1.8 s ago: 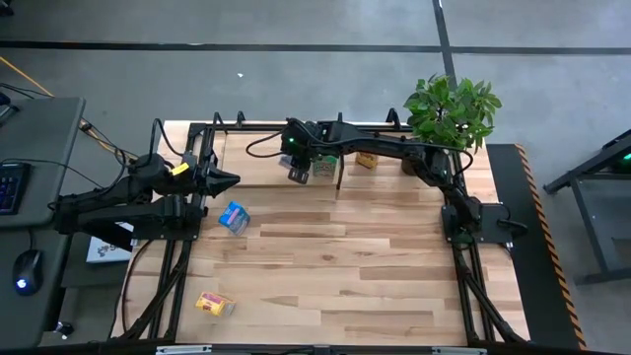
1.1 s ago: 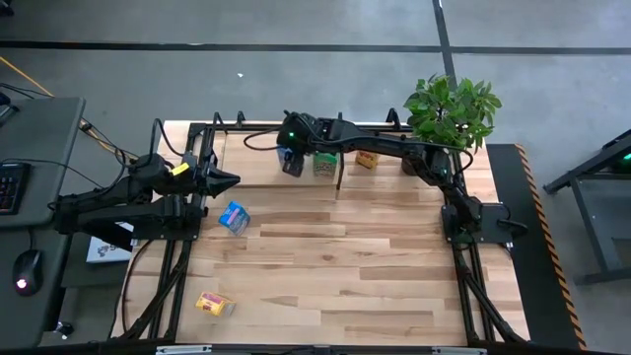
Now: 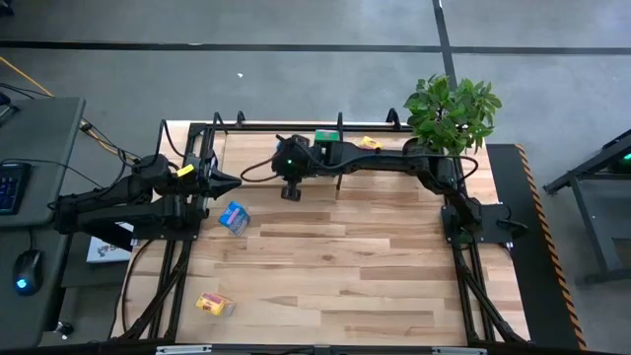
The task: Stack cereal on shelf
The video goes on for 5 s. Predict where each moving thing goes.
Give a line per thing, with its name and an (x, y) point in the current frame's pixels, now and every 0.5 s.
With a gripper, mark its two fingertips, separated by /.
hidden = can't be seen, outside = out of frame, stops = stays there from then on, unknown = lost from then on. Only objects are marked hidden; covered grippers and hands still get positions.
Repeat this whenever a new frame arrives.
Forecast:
robot's left gripper: (242, 181)/(242, 183) (242, 181)/(242, 183) (242, 181)/(242, 183) (242, 181)/(242, 183) (242, 181)/(242, 183) (242, 182)/(242, 183) (243, 183)/(242, 184) (243, 183)/(243, 184) (254, 185)/(251, 200) (257, 187)/(254, 205) (226, 197)/(237, 210)
robot's right gripper: (281, 170)/(281, 168) (287, 162)/(287, 162) (296, 154)/(296, 154) (290, 168)/(290, 168) (285, 163)/(285, 163) (283, 155)/(283, 155) (281, 185)/(281, 185) (320, 218)/(320, 218) (333, 214)/(333, 214) stops

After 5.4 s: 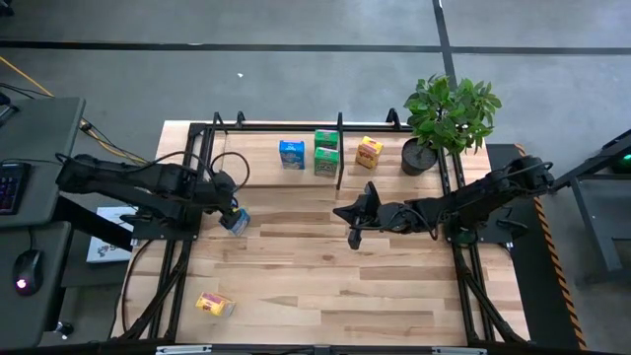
blue cereal box: (234, 218) (234, 218) (235, 219) (259, 208) (291, 177) (294, 170) (295, 168) (296, 168) (297, 168) (294, 165) (291, 163)
robot's left gripper: (225, 202)/(238, 214) (225, 214)/(238, 226) (229, 209)/(239, 219) (254, 201)/(257, 209) (288, 174)/(288, 184) (293, 168)/(292, 176) (297, 165)/(295, 174) (298, 160)/(296, 175) (296, 155)/(294, 170) (291, 159)/(289, 168) (288, 158)/(287, 167)

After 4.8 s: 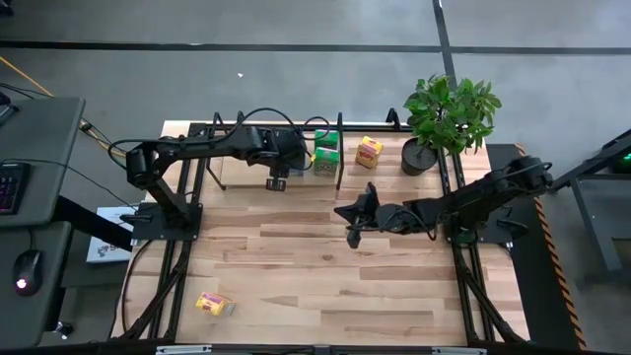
robot's left gripper: (288, 158)/(286, 167) (288, 158)/(287, 167) (292, 148)/(291, 164) (289, 141)/(288, 159) (271, 149)/(271, 151) (271, 161)/(271, 162) (280, 165)/(280, 165) (270, 162)/(270, 162) (266, 185)/(266, 185) (262, 197)/(262, 197) (263, 199)/(263, 199)
robot's right gripper: (334, 210)/(334, 210) (332, 211)/(332, 211) (331, 211)/(331, 211) (331, 210)/(331, 210) (331, 210)/(331, 210) (331, 211)/(331, 211) (331, 211)/(331, 211) (331, 211)/(331, 211) (330, 206)/(330, 206) (312, 203)/(315, 192) (334, 184)/(348, 173)

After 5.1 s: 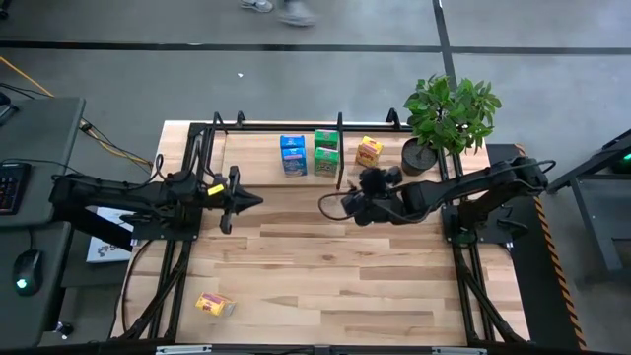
robot's right gripper: (347, 181)/(362, 171) (369, 184)/(385, 177) (368, 166)/(382, 160) (365, 152)/(378, 145) (361, 156)/(372, 147) (361, 155)/(372, 147) (362, 148)/(374, 139) (360, 148)/(370, 138) (361, 146)/(371, 137) (361, 145)/(371, 135) (358, 150)/(372, 134)

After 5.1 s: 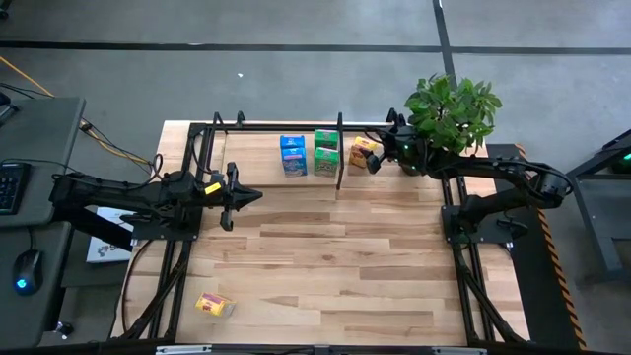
yellow cereal box: (362, 153) (362, 153) (362, 153) (362, 157) (365, 170) (360, 200) (340, 210) (302, 195) (266, 178) (258, 158) (261, 158)
robot's left gripper: (263, 195)/(263, 196) (263, 195)/(263, 196) (263, 196)/(263, 196) (263, 196)/(263, 196) (263, 196)/(263, 196) (263, 196)/(263, 196) (251, 204)/(251, 205) (238, 186)/(238, 186) (235, 181)/(235, 182) stops
robot's right gripper: (359, 148)/(374, 133) (359, 157)/(373, 142) (357, 158)/(370, 143) (360, 153)/(366, 147) (363, 166)/(368, 160) (357, 197)/(360, 190) (343, 218)/(342, 209) (305, 204)/(306, 193) (265, 185)/(266, 174) (257, 164)/(259, 154) (252, 162)/(254, 153)

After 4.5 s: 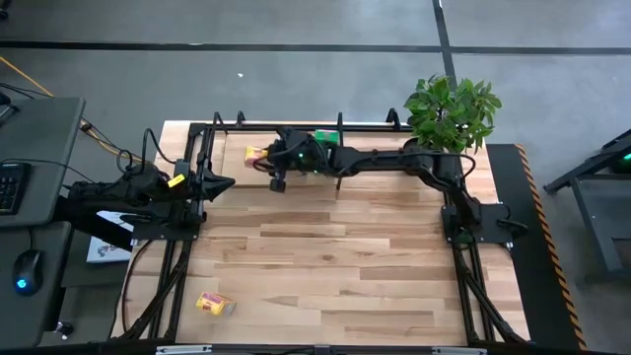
robot's right gripper: (257, 164)/(259, 154) (252, 162)/(254, 153) (261, 157)/(262, 148) (261, 161)/(262, 152) (262, 162)/(263, 150) (260, 159)/(262, 147) (260, 159)/(261, 147) (260, 159)/(262, 146) (262, 154)/(265, 140) (258, 158)/(259, 144) (257, 171)/(255, 157)

